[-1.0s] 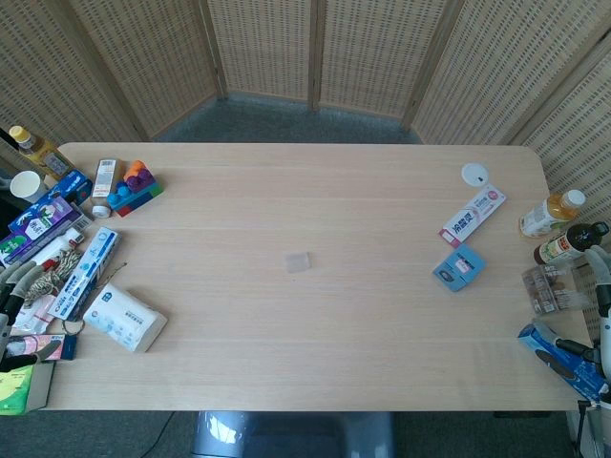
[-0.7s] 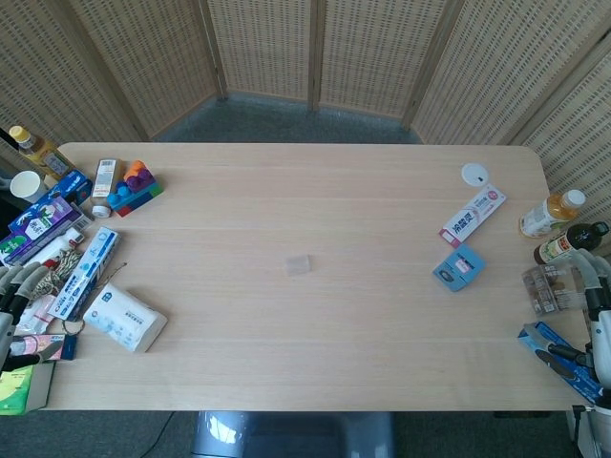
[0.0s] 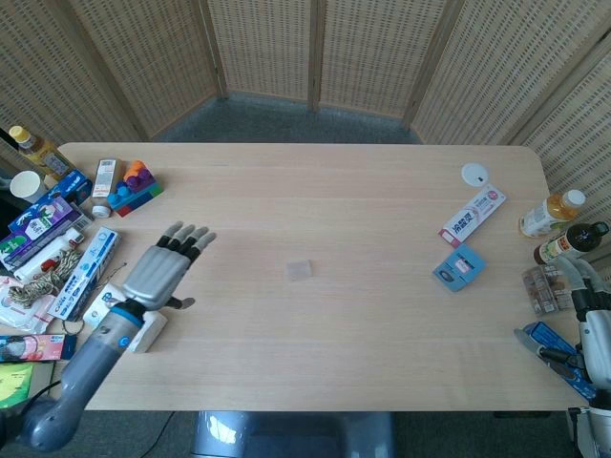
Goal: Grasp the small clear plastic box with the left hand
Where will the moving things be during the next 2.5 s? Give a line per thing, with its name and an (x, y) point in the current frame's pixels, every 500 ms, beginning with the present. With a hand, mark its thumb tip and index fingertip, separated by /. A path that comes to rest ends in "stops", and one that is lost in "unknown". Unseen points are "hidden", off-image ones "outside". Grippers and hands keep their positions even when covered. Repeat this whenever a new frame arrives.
left hand: (194, 301)/(215, 235) (264, 300)/(293, 243) (292, 301)/(316, 245) (297, 289)/(311, 252) (299, 279)/(305, 263) (313, 275)/(322, 260)
right hand: (516, 331)/(557, 258) (521, 329)/(565, 255) (534, 333)/(572, 251) (536, 330)/(574, 250) (537, 329)/(578, 249) (534, 332)/(572, 250)

